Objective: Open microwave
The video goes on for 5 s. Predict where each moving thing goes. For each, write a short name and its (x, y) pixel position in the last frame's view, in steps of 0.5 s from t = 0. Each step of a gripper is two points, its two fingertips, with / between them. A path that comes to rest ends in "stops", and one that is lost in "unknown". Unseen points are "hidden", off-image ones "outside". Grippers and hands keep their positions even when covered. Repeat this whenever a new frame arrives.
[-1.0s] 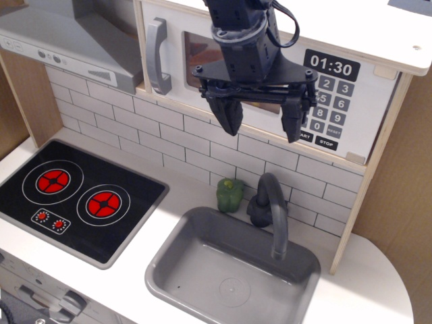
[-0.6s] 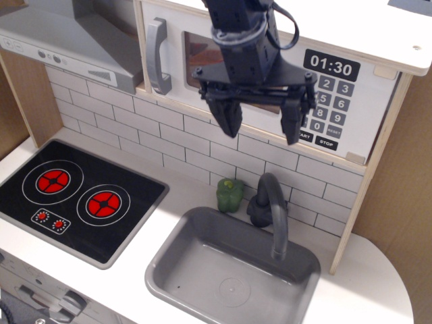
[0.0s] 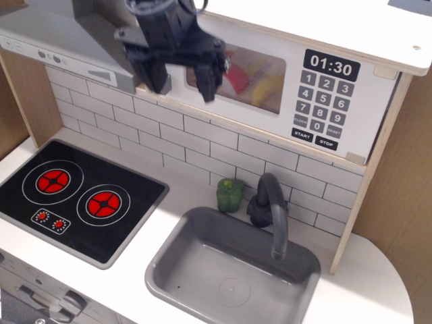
white microwave door: (262, 82) (262, 82) (262, 82) (262, 82) (261, 83) (255, 96) (252, 100) (252, 100) (252, 100) (250, 105) (248, 120)
black robot gripper: (157, 92)/(209, 101) (131, 71)/(179, 78) (132, 67)/(179, 74) (141, 68)/(165, 72) (138, 69)/(157, 72) (106, 96)/(131, 102) (48, 124)/(92, 133) (20, 81)/(69, 80) (24, 45)/(78, 35) (66, 81)/(121, 76) (92, 122)/(151, 119)

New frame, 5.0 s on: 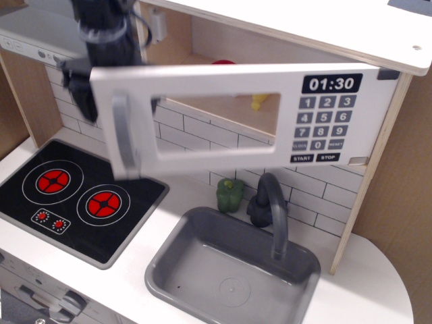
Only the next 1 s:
white microwave door: (248, 120) (269, 170) (331, 223)
black robot gripper: (92, 122)/(151, 119) (134, 188)/(193, 200) (221, 235)/(281, 257)

